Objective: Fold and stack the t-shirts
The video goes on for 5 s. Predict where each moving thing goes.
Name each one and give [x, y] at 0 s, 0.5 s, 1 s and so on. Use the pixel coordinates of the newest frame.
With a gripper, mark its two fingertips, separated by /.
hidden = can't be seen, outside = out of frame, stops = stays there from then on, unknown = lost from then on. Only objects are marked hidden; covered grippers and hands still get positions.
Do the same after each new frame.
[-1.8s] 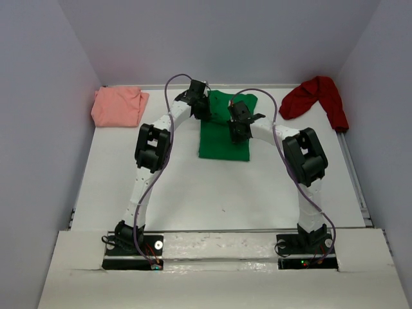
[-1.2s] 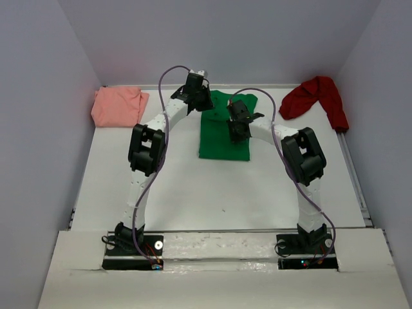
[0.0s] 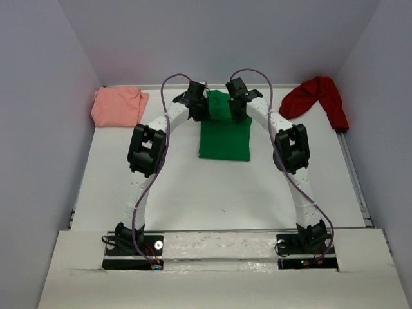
green t-shirt: [225, 126] [225, 126] [225, 126] [226, 136] [229, 158] [230, 177] [229, 183] [229, 183] [229, 177] [227, 164] [227, 158]
robot's left gripper: [210, 119]/[210, 119] [212, 119]/[212, 119] [212, 123]/[212, 123] [210, 133]/[210, 133] [211, 157]/[211, 157] [213, 178]/[213, 178] [208, 177]/[208, 177] [212, 173]/[212, 173] [213, 165]/[213, 165] [210, 151]/[210, 151] [210, 148]/[210, 148]
robot's right gripper: [239, 120]/[239, 120] [247, 123]/[247, 123] [246, 125]/[246, 125] [247, 132]/[247, 132] [250, 154]/[250, 154] [252, 175]/[252, 175] [253, 179]/[253, 179] [249, 173]/[249, 173] [244, 165]/[244, 165] [244, 150]/[244, 150] [245, 146]/[245, 146]

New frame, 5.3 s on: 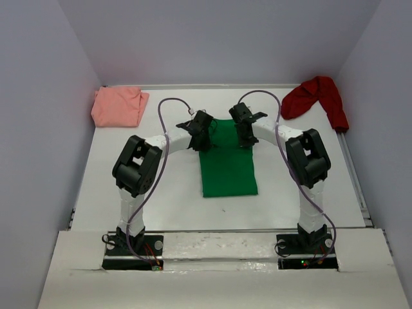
robot's left gripper: [205, 148]/[208, 148] [197, 125]/[215, 122] [189, 182]/[204, 179] [194, 192]/[208, 188] [195, 195]/[209, 191] [197, 197]/[209, 193] [201, 197]/[213, 193] [204, 197]/[208, 196] [203, 197]/[211, 194] [205, 196]/[206, 196] [207, 196]/[207, 196]
robot's right gripper: [248, 146]/[248, 146] [252, 124]/[269, 123] [264, 173]/[279, 176] [250, 184]/[264, 189] [250, 181]/[262, 187] [257, 188]/[266, 192] [256, 189]/[265, 194] [256, 186]/[265, 190] [255, 184]/[265, 188] [253, 184]/[263, 188] [252, 188]/[261, 191]

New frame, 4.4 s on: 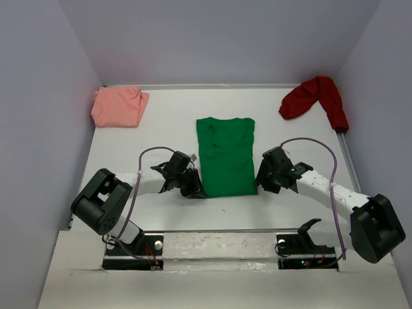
green t-shirt: [227, 158] [227, 158] [227, 158] [227, 158] [225, 160] [223, 162] [223, 163] [223, 165] [222, 167] [221, 170] [221, 171]
robot's left gripper: [204, 197]/[206, 196] [207, 196]/[207, 196] [208, 196]/[208, 196] [208, 196]/[208, 196] [202, 198]/[202, 198] [199, 201]/[199, 201] [199, 202]/[199, 202] [199, 204]/[199, 204] [198, 212]/[198, 212] [196, 205]/[196, 205] [194, 205]/[194, 205]
robot's right gripper: [254, 184]/[264, 188] [252, 186]/[262, 190] [251, 192]/[257, 194] [254, 192]/[254, 192] [254, 193]/[254, 193] [254, 194]/[254, 194] [256, 196]/[256, 196] [256, 198]/[256, 198] [257, 203]/[257, 203] [258, 199]/[258, 199] [257, 196]/[257, 196]

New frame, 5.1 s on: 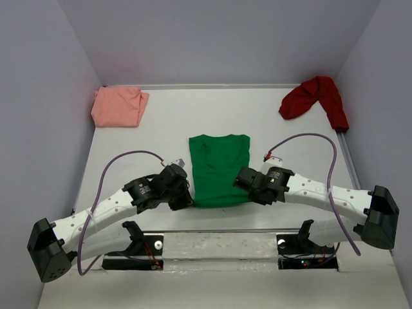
green t-shirt: [221, 171] [220, 175] [220, 173] [219, 165] [218, 160] [218, 155] [218, 148] [219, 141] stops
robot's left gripper: [194, 205]/[194, 205] [196, 212]/[196, 212] [196, 210]/[196, 210] [193, 170]/[193, 170] [194, 151]/[194, 151] [192, 147]/[192, 147] [191, 137]/[191, 137] [180, 135]/[196, 132] [175, 121]/[195, 118] [196, 121]/[196, 121] [218, 132]/[218, 132]
robot's right gripper: [257, 197]/[257, 197] [258, 202]/[258, 202] [260, 202]/[260, 202] [247, 153]/[247, 153] [239, 145]/[239, 145] [238, 142]/[238, 142] [238, 128]/[238, 128] [242, 127]/[242, 127] [239, 125]/[251, 122] [249, 105]/[252, 105] [241, 138]/[241, 138]

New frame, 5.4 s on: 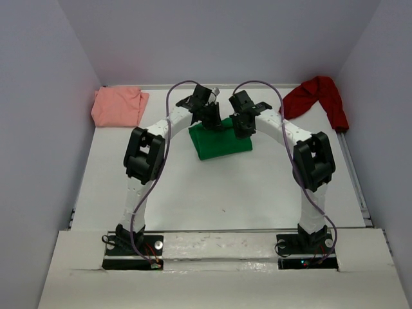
green t-shirt: [221, 138] [221, 138] [221, 138] [220, 138] [220, 139] [217, 146] [213, 165] [215, 172] stops
robot's left gripper: [224, 129]/[224, 129] [227, 131]/[227, 131] [222, 131]/[222, 131] [218, 127]/[218, 127] [212, 126]/[212, 126] [202, 132]/[202, 132] [202, 148]/[202, 148] [202, 123]/[202, 123] [210, 144]/[210, 144] [207, 150]/[207, 150] [207, 152]/[207, 152]
robot's right gripper: [240, 138]/[240, 138] [239, 142]/[239, 142] [239, 147]/[239, 147] [237, 148]/[237, 148] [237, 150]/[237, 150] [236, 156]/[236, 156] [230, 180]/[230, 180] [237, 172]/[237, 172] [231, 159]/[231, 159] [236, 146]/[236, 146] [235, 147]/[235, 147]

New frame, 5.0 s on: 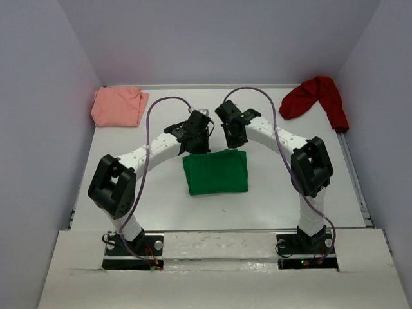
robot's left gripper: [207, 152]/[207, 152] [204, 158]/[204, 158] [196, 159]/[196, 159] [189, 162]/[189, 162] [186, 163]/[186, 163] [200, 158]/[200, 158] [198, 181]/[198, 181] [203, 193]/[203, 193] [192, 193]/[192, 193] [190, 192]/[190, 192] [195, 171]/[195, 171]
robot's right gripper: [235, 147]/[235, 147] [237, 154]/[237, 154] [236, 158]/[236, 158] [235, 158]/[235, 158] [236, 157]/[236, 157] [236, 157]/[236, 157] [236, 157]/[236, 157] [236, 157]/[236, 157] [237, 156]/[237, 156] [247, 137]/[247, 137] [250, 162]/[250, 162]

